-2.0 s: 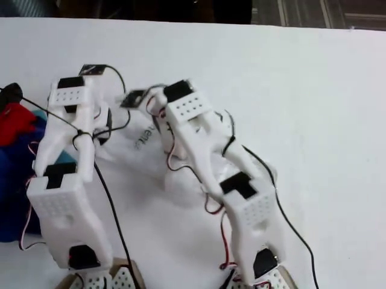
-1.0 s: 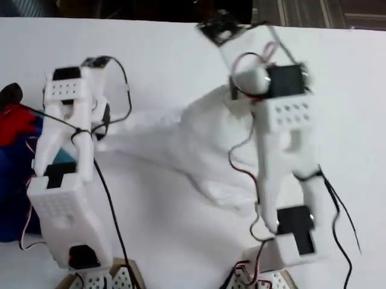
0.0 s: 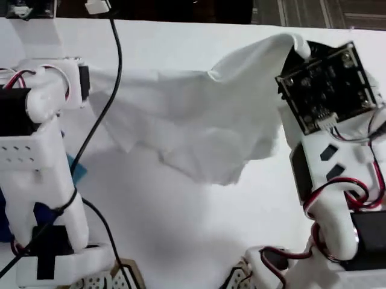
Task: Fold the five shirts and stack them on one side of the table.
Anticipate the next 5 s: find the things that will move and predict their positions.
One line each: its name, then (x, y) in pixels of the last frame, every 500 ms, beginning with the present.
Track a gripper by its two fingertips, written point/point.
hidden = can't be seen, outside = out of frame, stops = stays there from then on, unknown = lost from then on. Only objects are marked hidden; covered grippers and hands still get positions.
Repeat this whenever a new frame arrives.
white shirt with black print: (203, 114) (195, 104) (207, 103) (220, 119) (227, 136) (228, 143) (217, 150) (204, 158) (200, 145) (196, 133) (195, 134)
left gripper: (53, 77)/(57, 77) (29, 49)/(35, 48) (37, 41)/(44, 40) (26, 38)/(34, 39) (36, 81)/(45, 81) (41, 121)/(49, 121) (46, 120)/(54, 119) (51, 108)/(60, 107) (73, 91)/(79, 91) (95, 74)/(99, 74) (102, 79)/(106, 79)
right gripper: (297, 45)/(306, 43) (326, 31)/(337, 31) (365, 28)/(374, 28) (385, 53)/(385, 53) (385, 56)/(385, 57) (385, 53)/(385, 54) (362, 48)/(367, 48) (332, 43)/(343, 42) (306, 47)/(314, 46) (280, 52)/(284, 50) (272, 63)/(276, 62)

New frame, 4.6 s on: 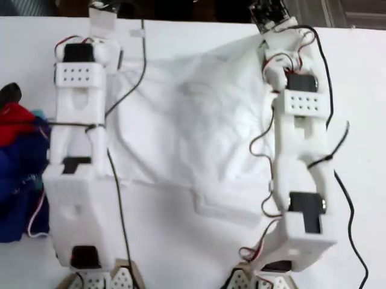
white shirt with black print: (195, 130) (195, 135) (196, 140) (196, 144) (195, 149) (193, 155) stops
left gripper: (100, 71)/(103, 71) (103, 81)/(106, 81) (106, 90)/(109, 90) (104, 111)/(108, 111) (99, 139)/(103, 140) (96, 170)/(99, 171) (96, 183)/(99, 184) (96, 183)/(99, 184) (96, 183)/(103, 185) (91, 170)/(113, 179) (77, 135)/(89, 139)
right gripper: (274, 52)/(279, 51) (271, 66)/(275, 64) (268, 79)/(272, 77) (272, 92)/(276, 91) (275, 115)/(279, 113) (274, 151)/(278, 149) (270, 178)/(274, 176) (267, 191)/(271, 189) (264, 199)/(267, 197) (264, 193)/(277, 184) (265, 158)/(279, 150)

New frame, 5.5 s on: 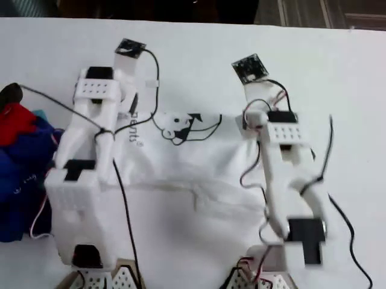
left gripper: (115, 132)/(121, 134) (101, 125)/(110, 127) (97, 114)/(103, 115) (91, 107)/(96, 108) (91, 121)/(96, 122) (95, 147)/(99, 148) (96, 168)/(100, 169) (92, 171)/(96, 172) (100, 179)/(105, 181) (97, 185)/(102, 187) (98, 186)/(103, 187)
right gripper: (256, 129)/(269, 123) (254, 124)/(260, 121) (259, 113)/(264, 111) (263, 105)/(269, 103) (263, 109)/(270, 107) (262, 121)/(270, 118) (258, 135)/(267, 131) (250, 158)/(258, 153) (249, 163)/(258, 158) (241, 177)/(249, 171) (227, 202)/(235, 195)

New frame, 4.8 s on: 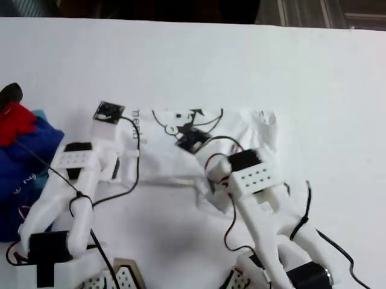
right gripper: (228, 199)/(236, 192) (226, 207)/(233, 200) (230, 203)/(236, 197) (233, 201)/(239, 195) (234, 201)/(239, 196) (225, 200)/(230, 196) (226, 190)/(232, 185) (226, 190)/(231, 185) (224, 183)/(230, 178) (219, 202)/(225, 195) (220, 204)/(226, 197)

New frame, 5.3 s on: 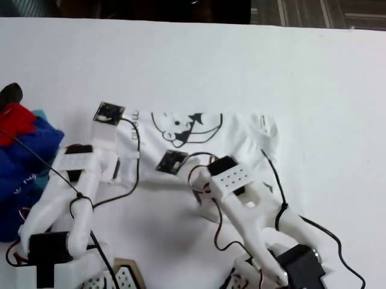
white shirt with black print: (192, 158) (192, 159) (192, 160) (192, 161) (192, 162) (192, 162) (192, 162) (192, 160) (190, 152) (188, 146) (188, 145)
right gripper: (220, 206)/(227, 198) (220, 204)/(226, 196) (220, 202)/(226, 193) (220, 202)/(225, 194) (217, 210)/(221, 205) (217, 210)/(221, 206) (219, 206)/(222, 201) (220, 187)/(223, 183) (223, 147)/(226, 143) (228, 117)/(231, 113) (228, 114)/(232, 108)

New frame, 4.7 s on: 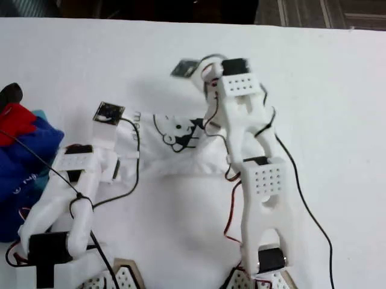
left gripper: (98, 186)/(103, 187) (98, 186)/(103, 187) (98, 186)/(103, 187) (98, 186)/(103, 187) (98, 186)/(103, 187) (98, 186)/(103, 187) (98, 186)/(103, 187) (98, 186)/(103, 187) (95, 175)/(101, 176) (93, 144)/(124, 141) (91, 149)/(119, 149)
right gripper: (230, 108)/(233, 104) (226, 118)/(231, 111) (212, 126)/(220, 117) (234, 122)/(242, 113) (263, 149)/(272, 142) (275, 160)/(284, 153) (271, 140)/(280, 135) (264, 143)/(272, 139) (278, 134)/(287, 131) (296, 170)/(303, 169) (291, 184)/(297, 183)

